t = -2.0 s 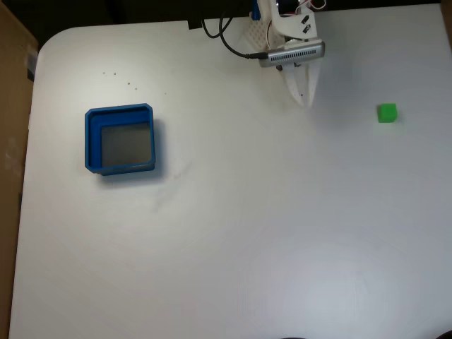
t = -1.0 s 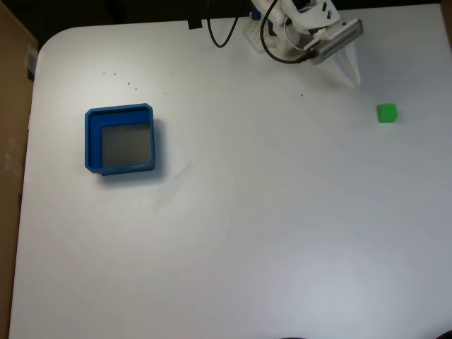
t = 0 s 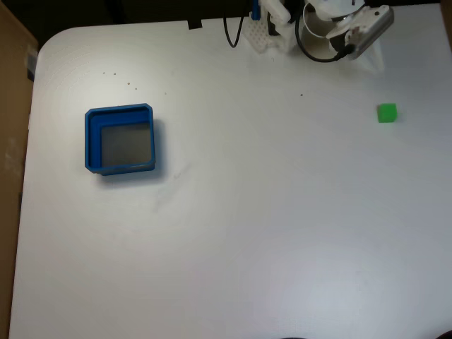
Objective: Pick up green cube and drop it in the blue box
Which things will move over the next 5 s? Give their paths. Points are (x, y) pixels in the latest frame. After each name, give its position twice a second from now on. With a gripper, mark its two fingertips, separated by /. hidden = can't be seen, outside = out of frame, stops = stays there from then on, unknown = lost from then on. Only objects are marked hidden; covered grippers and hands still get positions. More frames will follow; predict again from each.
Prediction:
white robot gripper: (379, 73)/(383, 70) (394, 76)/(398, 73) (409, 79)/(412, 76) (412, 78)/(413, 75) (406, 75)/(406, 71) (402, 73)/(401, 69) (403, 75)/(401, 69) (405, 90)/(401, 69) (392, 105)/(389, 82) (388, 117)/(387, 92) (389, 123)/(387, 99)

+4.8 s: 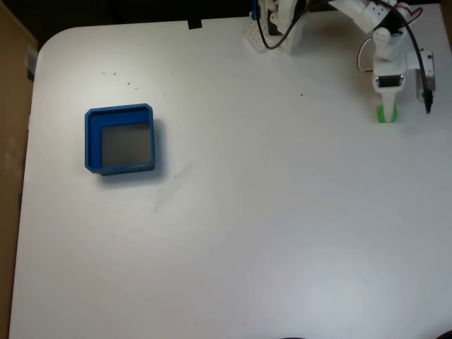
green cube: (387, 113) (387, 113) (387, 114) (387, 114) (387, 113) (387, 113) (387, 113) (388, 110) (389, 108) (385, 120) (286, 140)
white robot gripper: (388, 122)/(387, 98) (389, 123)/(388, 99) (390, 125)/(389, 100) (393, 130)/(391, 103) (390, 129)/(389, 103) (389, 129)/(388, 102) (389, 128)/(388, 102) (389, 121)/(388, 102) (389, 117)/(389, 102) (380, 123)/(389, 115) (276, 142)/(295, 143)

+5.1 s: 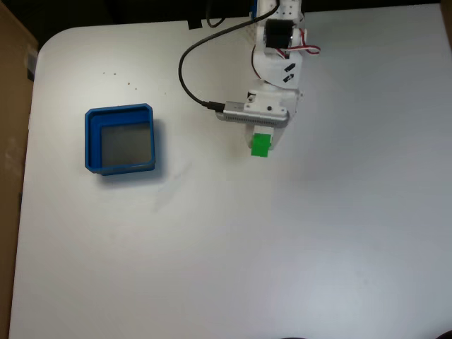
green cube: (261, 145) (218, 127) (175, 110) (145, 103) (119, 124) (116, 120) (116, 120) (125, 140) (131, 153) stops
white robot gripper: (251, 146)/(272, 149) (209, 126)/(228, 135) (167, 106)/(183, 120) (138, 97)/(152, 114) (113, 119)/(126, 135) (109, 115)/(121, 131) (109, 115)/(121, 131) (105, 108)/(121, 131) (102, 103)/(121, 131) (115, 99)/(132, 124) (148, 90)/(159, 106)

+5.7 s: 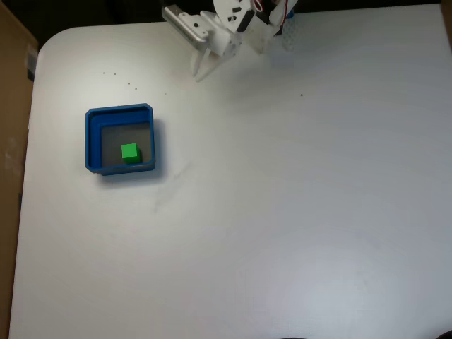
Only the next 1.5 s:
white robot gripper: (193, 76)/(197, 81) (205, 78)/(208, 83) (225, 100)/(231, 103) (258, 106)/(265, 107)

